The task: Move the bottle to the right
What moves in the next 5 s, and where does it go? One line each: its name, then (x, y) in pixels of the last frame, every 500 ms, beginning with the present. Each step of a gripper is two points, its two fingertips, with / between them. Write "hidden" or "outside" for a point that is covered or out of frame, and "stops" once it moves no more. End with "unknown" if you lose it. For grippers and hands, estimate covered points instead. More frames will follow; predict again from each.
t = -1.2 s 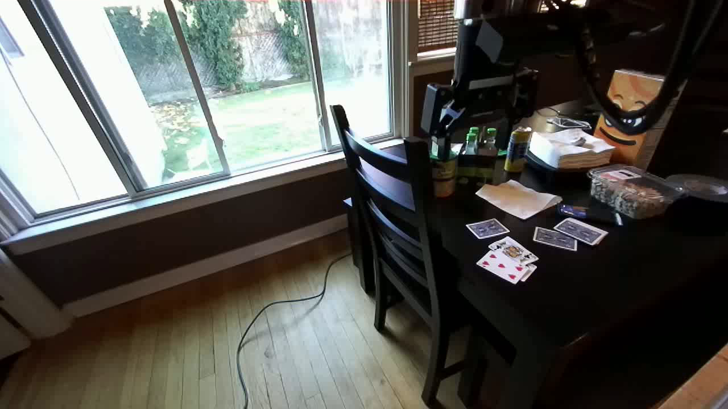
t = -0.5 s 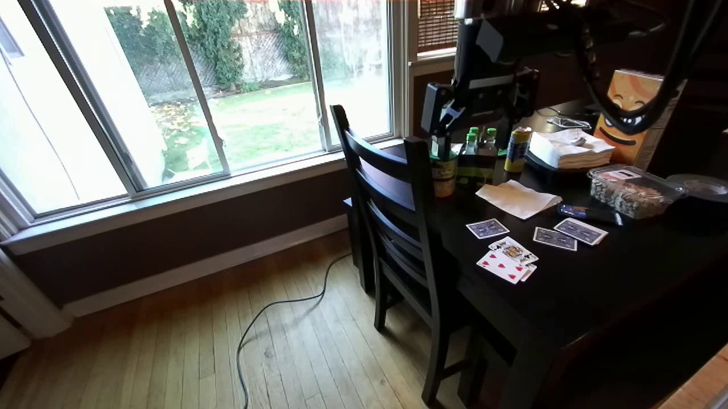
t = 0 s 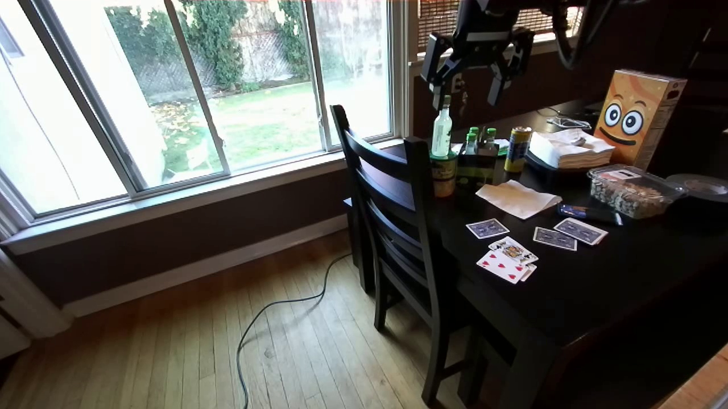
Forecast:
gripper: (491, 103)/(441, 108) (474, 78)/(429, 81) (489, 62)/(450, 67) (499, 69)/(469, 71) (488, 68)/(460, 67) (485, 78)/(457, 79) (477, 89)/(450, 91) (468, 95)/(445, 98) (454, 102)/(441, 104) (452, 99)/(437, 101) (447, 99)/(440, 100)

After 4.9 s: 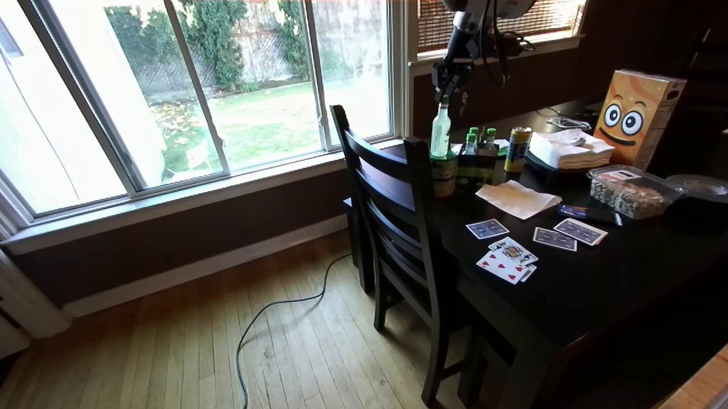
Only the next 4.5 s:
clear glass bottle: (440, 130) (457, 104) (474, 84) (487, 99) (499, 114) (500, 124) (493, 128) (492, 133) (491, 146) (492, 157)
gripper: (448, 100)/(440, 101) (448, 75)/(439, 76) (490, 45)/(480, 46) (513, 58)/(502, 59) (518, 83)/(508, 83) (511, 95)/(501, 96) (504, 96)/(494, 97) (505, 103)/(495, 103) (503, 117)/(494, 117) (501, 133)/(492, 134)

